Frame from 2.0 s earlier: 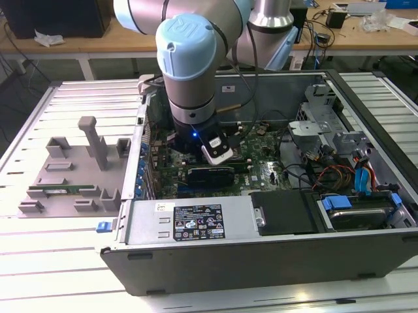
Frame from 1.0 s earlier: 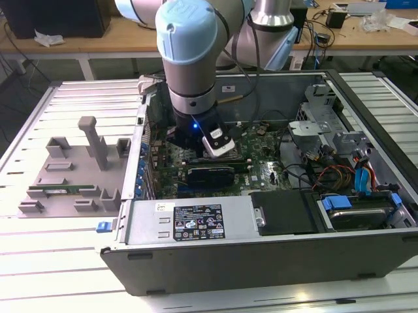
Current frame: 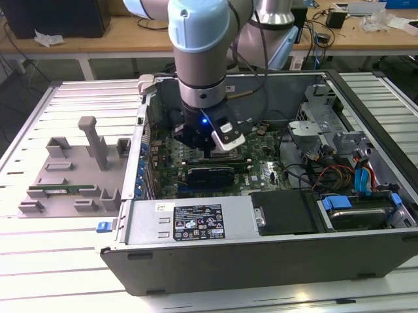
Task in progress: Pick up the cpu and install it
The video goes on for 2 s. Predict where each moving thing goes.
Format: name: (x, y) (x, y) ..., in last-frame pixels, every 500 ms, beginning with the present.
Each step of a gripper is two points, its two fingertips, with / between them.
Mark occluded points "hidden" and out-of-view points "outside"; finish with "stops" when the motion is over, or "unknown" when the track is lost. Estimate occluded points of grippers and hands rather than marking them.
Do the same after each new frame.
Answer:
gripper: (210, 156)/(210, 156) (218, 157)/(218, 157) (220, 154)/(220, 154) (220, 149)/(219, 149) (221, 145)/(220, 145)

